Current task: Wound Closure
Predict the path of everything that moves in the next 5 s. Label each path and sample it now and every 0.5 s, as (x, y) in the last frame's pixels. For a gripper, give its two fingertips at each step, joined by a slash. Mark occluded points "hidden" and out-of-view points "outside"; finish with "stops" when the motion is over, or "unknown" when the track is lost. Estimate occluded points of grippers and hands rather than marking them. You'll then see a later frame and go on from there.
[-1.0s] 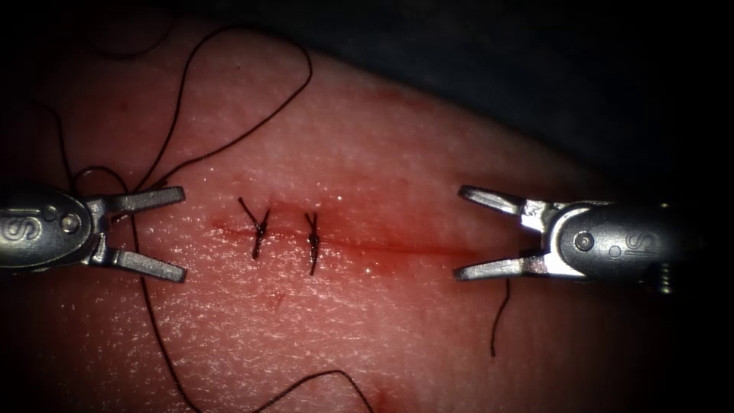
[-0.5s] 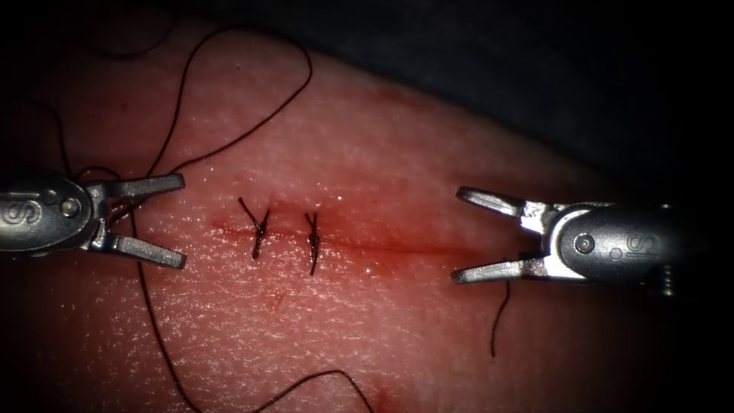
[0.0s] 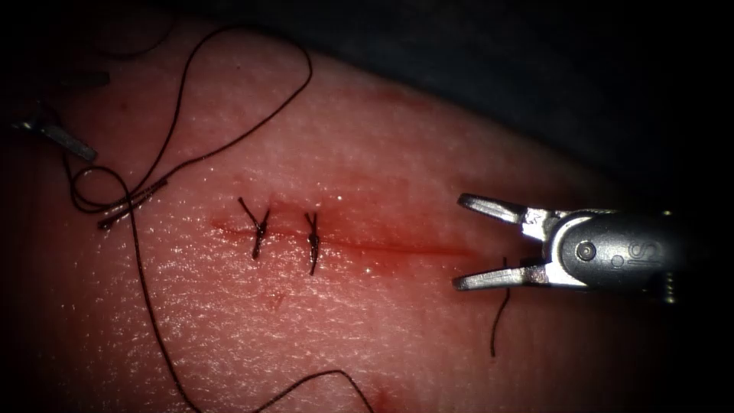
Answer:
curved suture needle: (142, 45) (142, 45) (139, 50) (131, 57) (119, 60) (110, 87) (158, 149) (220, 218) (269, 274) stops
black suture thread: (193, 206) (193, 206) (193, 206) (193, 206) (193, 209) (196, 212) (213, 222) (233, 234) (250, 244) (251, 247) (252, 250)
left gripper: (108, 78)/(95, 156) (46, 76)/(37, 143) (95, 112)/(46, 168) (55, 124)/(48, 140) (67, 124)/(62, 135) (112, 148)/(109, 160) (225, 221)/(214, 241) (354, 307)/(333, 337) (440, 362)/(412, 403) (353, 294)/(328, 353) (265, 226)/(244, 303)
right gripper: (459, 200)/(454, 283) (455, 211)/(451, 295) (451, 225)/(446, 307) (453, 233)/(448, 315) (456, 235)/(452, 318) (469, 237)/(464, 320) (501, 240)/(495, 321) (537, 243)/(530, 323) (564, 246)/(555, 325) (551, 250)/(541, 328) (538, 253)/(528, 331)

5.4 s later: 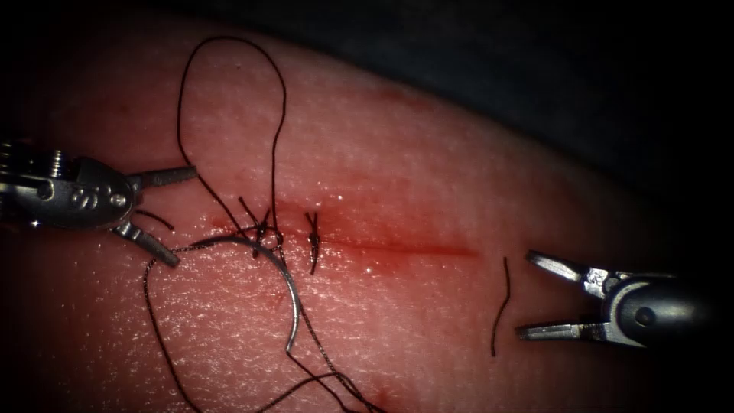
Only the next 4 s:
curved suture needle: (264, 279) (264, 279) (264, 279) (259, 282) (265, 282) (228, 270) (235, 237) (242, 205) (249, 173)
black suture thread: (252, 252) (252, 252) (252, 252) (251, 254) (259, 254) (252, 250) (257, 234) (262, 219) (266, 203)
left gripper: (195, 172)/(177, 263) (228, 201)/(215, 276) (250, 216)/(241, 272) (259, 234)/(251, 265) (256, 240)/(250, 257) (210, 223)/(206, 240) (224, 211)/(221, 225) (237, 199)/(236, 210) (251, 187)/(251, 195)
right gripper: (528, 256)/(517, 333) (528, 256)/(517, 333) (528, 255)/(517, 332) (528, 256)/(516, 334) (529, 259)/(518, 335) (530, 260)/(518, 337) (535, 263)/(523, 340) (540, 265)/(528, 343) (545, 267)/(533, 346)

